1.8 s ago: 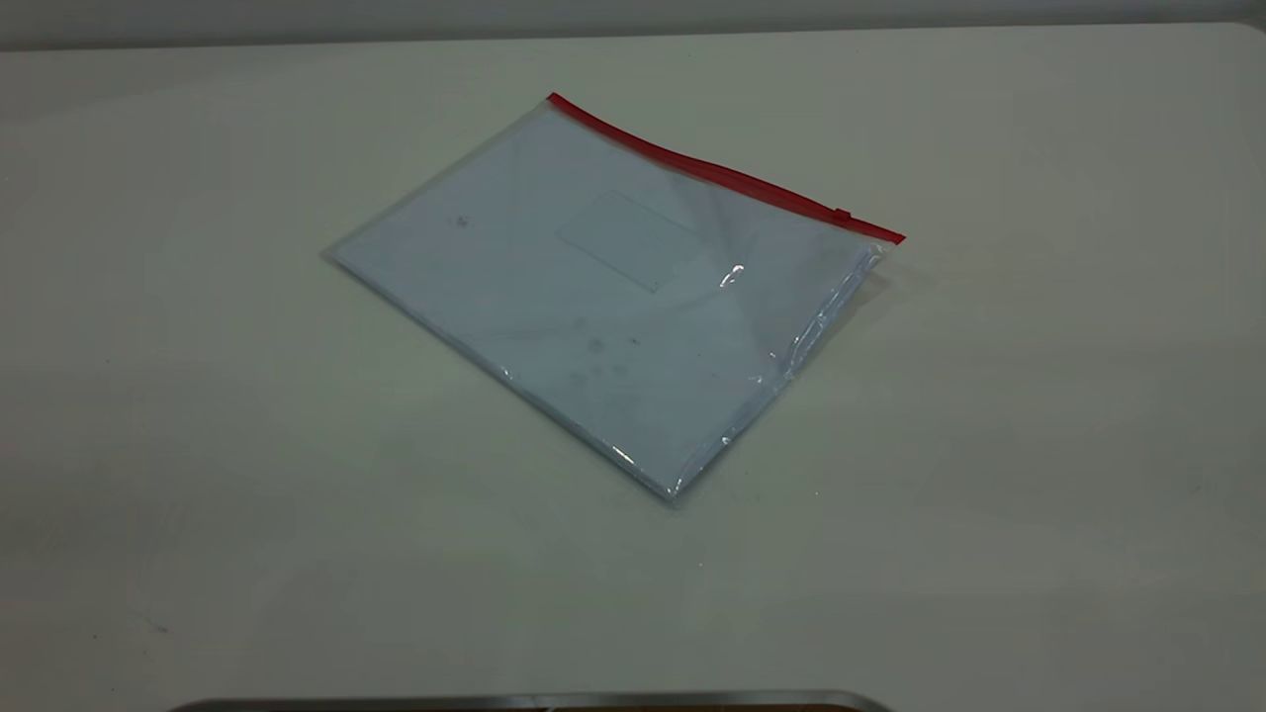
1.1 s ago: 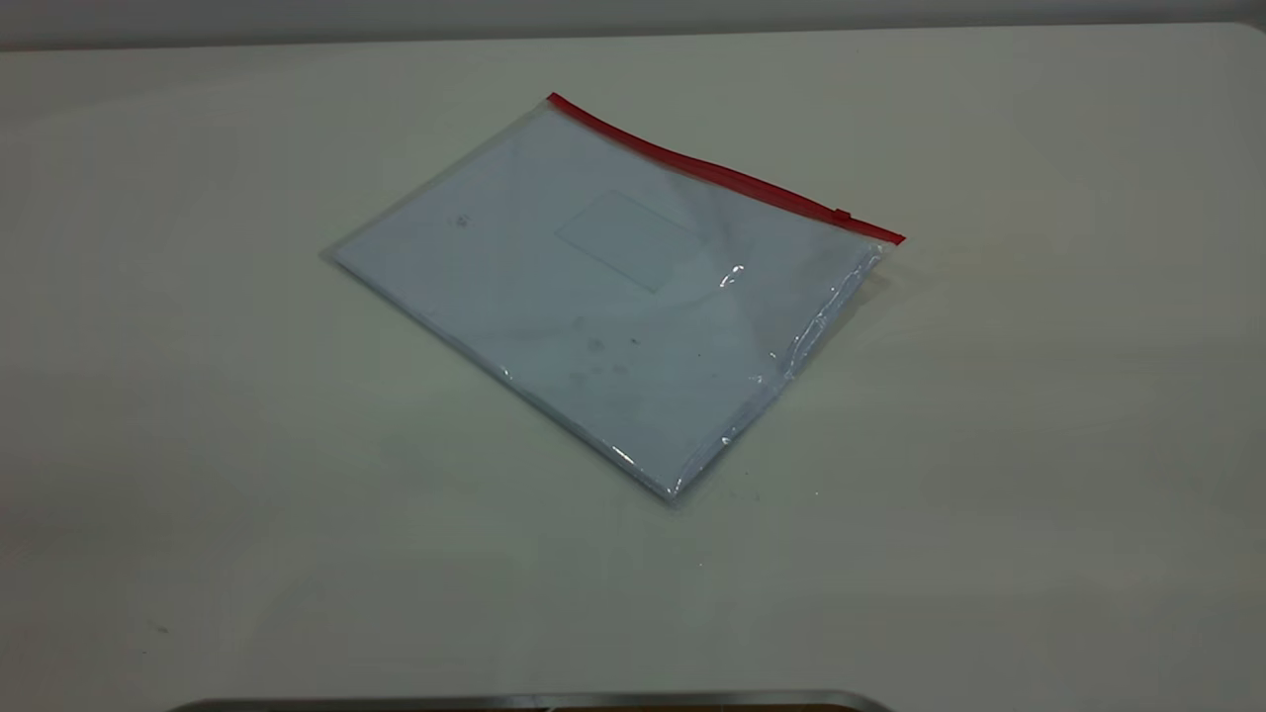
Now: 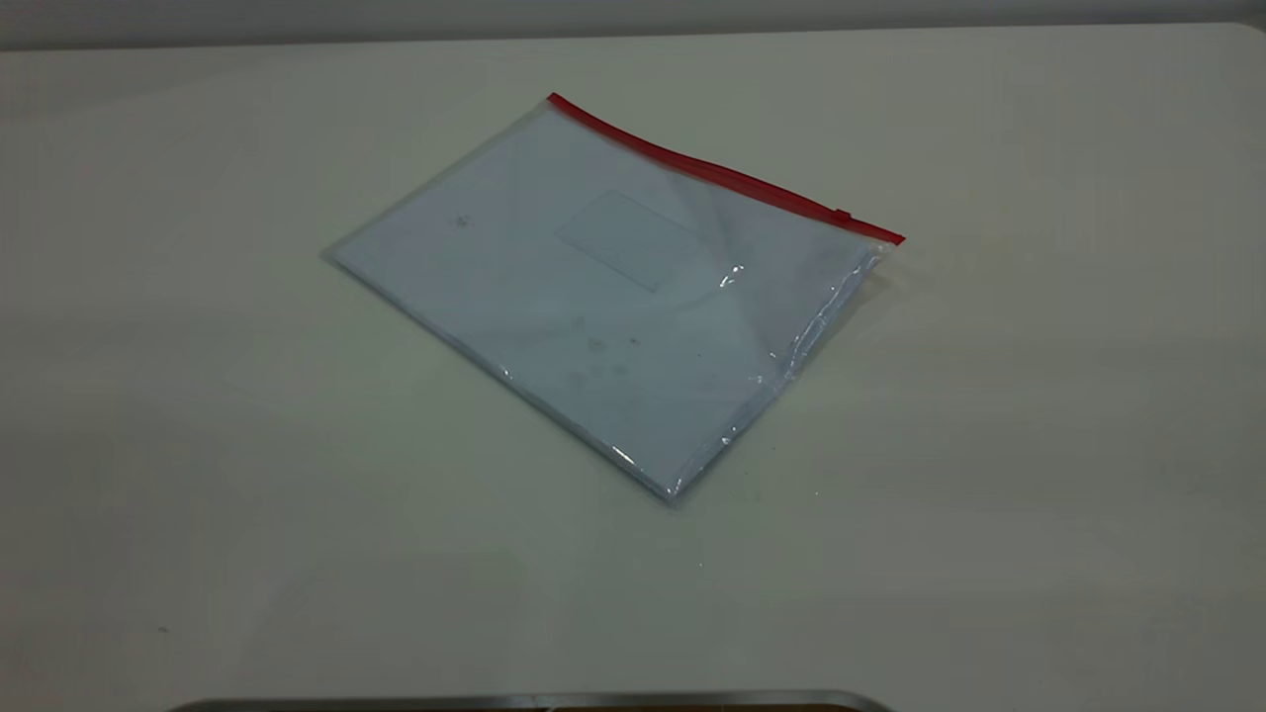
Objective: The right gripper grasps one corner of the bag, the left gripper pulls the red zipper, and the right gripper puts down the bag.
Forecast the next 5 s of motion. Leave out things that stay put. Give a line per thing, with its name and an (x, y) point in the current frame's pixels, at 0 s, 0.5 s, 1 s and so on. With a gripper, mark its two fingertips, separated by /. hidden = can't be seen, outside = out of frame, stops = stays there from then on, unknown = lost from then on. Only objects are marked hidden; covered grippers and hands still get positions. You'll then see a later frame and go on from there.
robot's left gripper: outside outside outside outside (252, 23)/(320, 30) (261, 19)/(330, 22) (266, 18)/(335, 19) (266, 18)/(335, 19) (265, 11)/(335, 13) (272, 9)/(329, 31) (408, 10)/(447, 46)
robot's right gripper: outside outside outside (1033, 205)/(1129, 196) (862, 294)/(930, 282) (887, 242)/(944, 248) (849, 251)/(895, 263) (834, 239)/(879, 255) (833, 254)/(853, 262) (812, 208)/(813, 208) (787, 176)/(787, 175)

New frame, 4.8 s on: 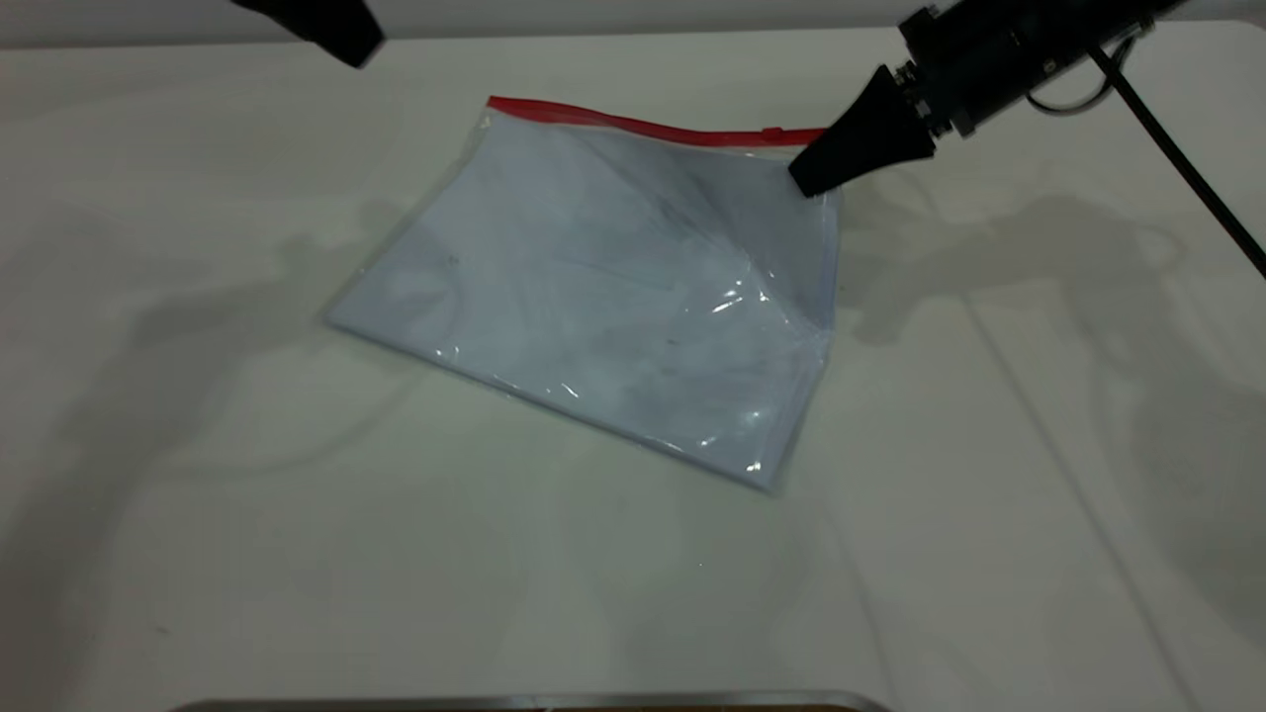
clear plastic bag with red zipper: (613, 277) (566, 282) (520, 288) (497, 293) (492, 296) (491, 297) (504, 292) (584, 260) (704, 243) (713, 249) (690, 299)
robot's left gripper: (325, 23)/(372, 51) (545, 34)/(570, 84) (600, 76)/(615, 131) (608, 58)/(624, 116) (626, 88)/(645, 143) (631, 101)/(642, 130) (635, 110)/(637, 114) (635, 91)/(637, 96) (490, 129)/(492, 132) (439, 152)/(442, 156) (355, 53)/(404, 74)
robot's right gripper: (800, 180)/(801, 179) (724, 160)/(724, 158) (677, 132)/(678, 130) (657, 136)/(657, 133) (651, 138)/(651, 135) (652, 137)/(652, 134) (654, 133)/(654, 131) (757, 76)/(757, 74) (883, 50)/(884, 49) (894, 51)/(900, 48) outside

